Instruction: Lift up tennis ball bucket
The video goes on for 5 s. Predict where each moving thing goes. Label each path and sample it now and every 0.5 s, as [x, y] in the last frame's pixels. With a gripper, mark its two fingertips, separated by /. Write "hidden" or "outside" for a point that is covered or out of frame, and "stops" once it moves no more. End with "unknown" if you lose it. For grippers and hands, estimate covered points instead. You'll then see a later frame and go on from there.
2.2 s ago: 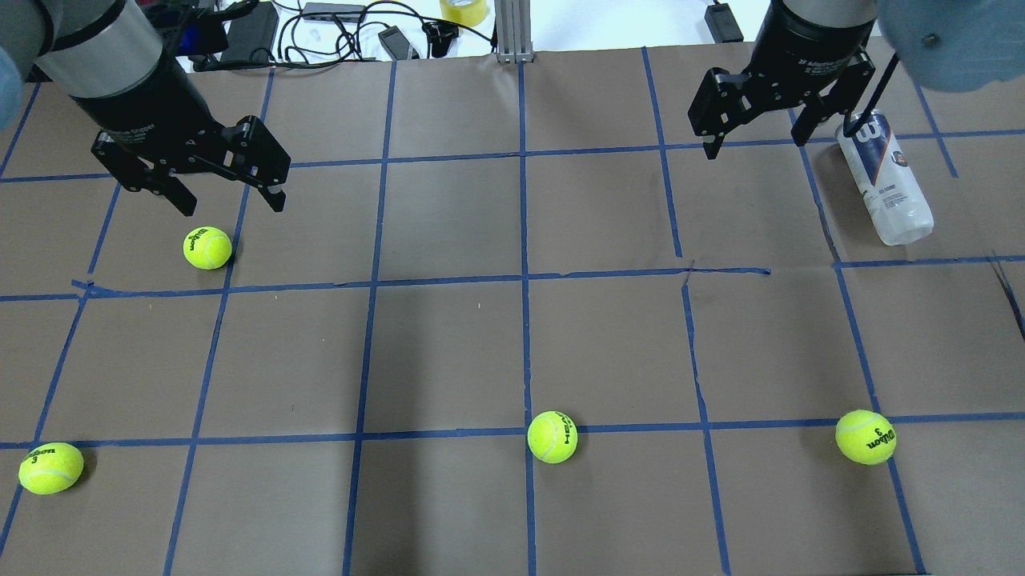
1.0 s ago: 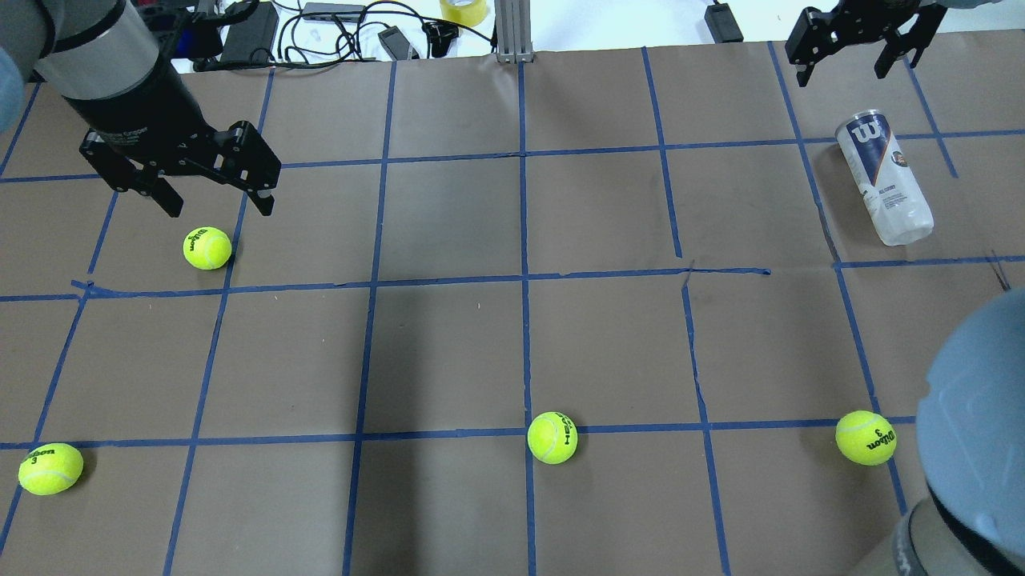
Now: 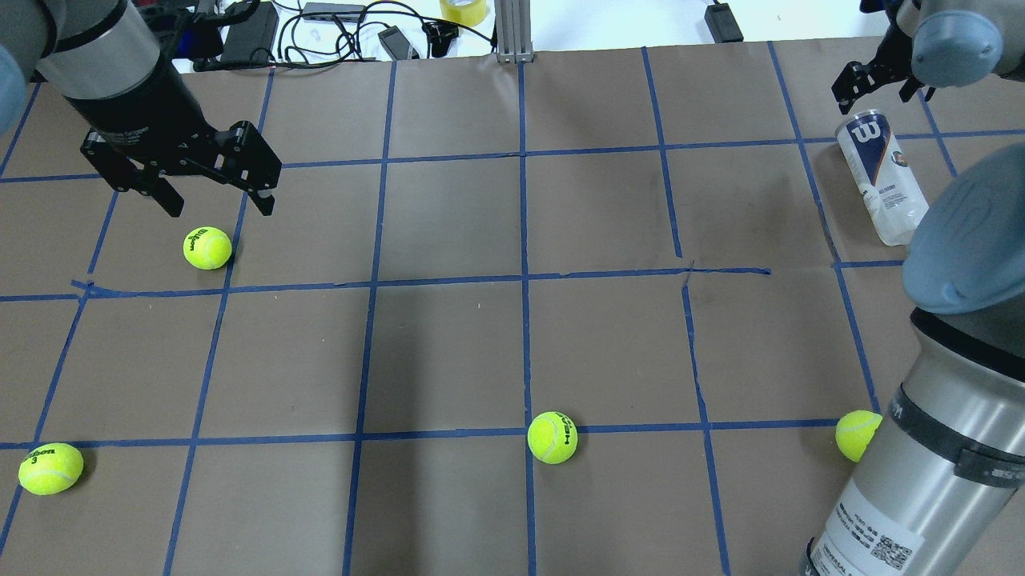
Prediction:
clear Wilson tennis ball can: [886, 178] [886, 178] [886, 178] [873, 171] [830, 163] [707, 172] [595, 185] [524, 224] [501, 248] [494, 256] [492, 259]
robot's left gripper: [183, 210]/[267, 208] [182, 208]/[267, 205] [177, 202]/[262, 199] [153, 195]/[239, 189] [129, 190]/[216, 182] [107, 193]/[195, 182] [109, 198]/[197, 186] [109, 198]/[197, 187] [109, 198]/[196, 186] [107, 199]/[194, 187] [116, 195]/[201, 182]
robot's right gripper: [846, 106]/[902, 95] [837, 128]/[890, 117] [832, 139]/[882, 128] [837, 133]/[880, 123] [760, 127]/[800, 109] [618, 157]/[643, 123] [524, 211]/[525, 169] [462, 258]/[456, 216] [438, 273]/[438, 232] [436, 258]/[444, 205] [520, 180]/[539, 129]

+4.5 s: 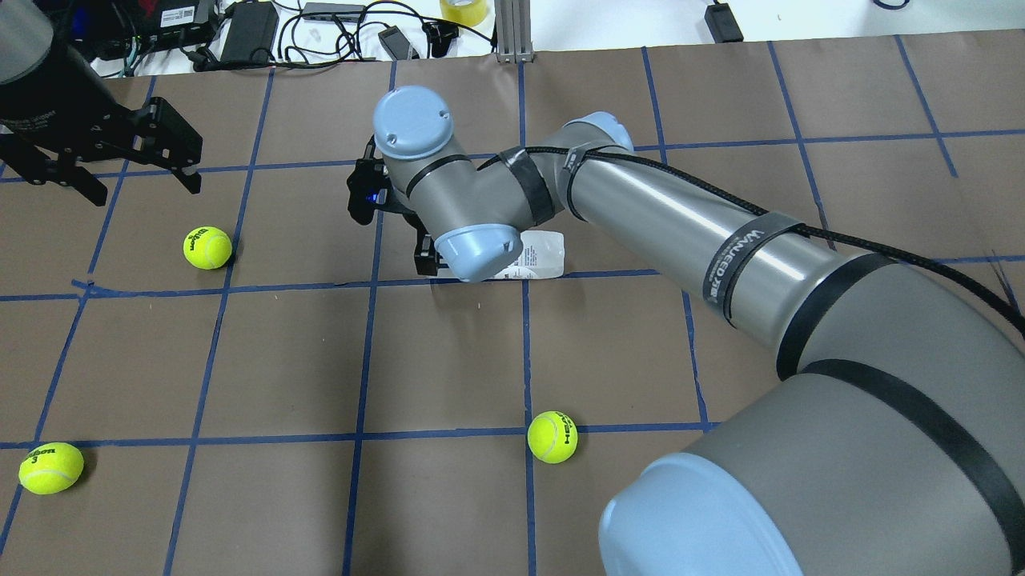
clear Wilson tennis ball can: [493, 256] [492, 259] [492, 259] [492, 259] [492, 259] [492, 259] [496, 258] [484, 235] [420, 181] [364, 140] [384, 141]
robot's left gripper: [107, 199]/[194, 187] [117, 195]/[202, 182] [237, 196]/[299, 174] [326, 198]/[371, 167] [391, 219]/[431, 190] [425, 248]/[464, 222] [441, 258]/[476, 235] [454, 222]/[463, 213] [412, 140]/[415, 138] [361, 94]/[364, 94] [402, 107]/[405, 107]
robot's right gripper: [438, 253]/[447, 200] [526, 178]/[546, 127] [568, 163]/[597, 112] [606, 156]/[650, 109] [645, 125]/[715, 95] [680, 117]/[763, 100] [684, 128]/[769, 114] [685, 139]/[769, 125] [695, 203]/[781, 187] [684, 155]/[769, 141] [654, 130]/[730, 123]

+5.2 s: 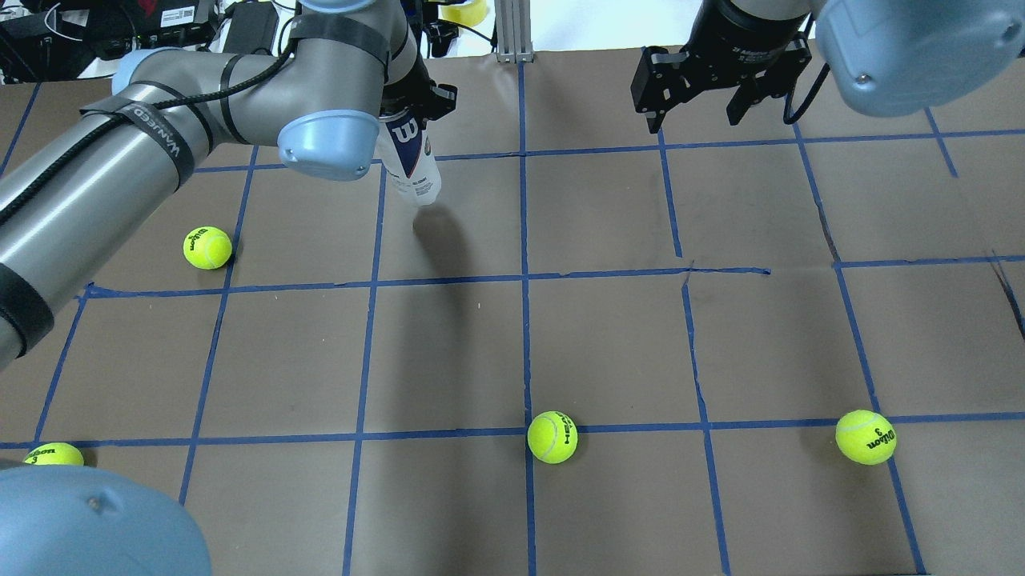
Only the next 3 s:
clear Wilson tennis ball can: [405, 146] [416, 160] [422, 170] stops
robot's left gripper: [416, 121]/[419, 121] [431, 137]/[434, 137] [431, 147]/[448, 149] [407, 133]/[468, 138] [350, 105]/[423, 109] [224, 128]/[306, 125] [193, 170]/[275, 164]
robot's right gripper: [653, 127]/[727, 119] [671, 132]/[755, 122] [690, 125]/[757, 117] [711, 122]/[734, 119] [722, 121]/[724, 120] [716, 129]/[736, 127] [693, 156]/[776, 146]

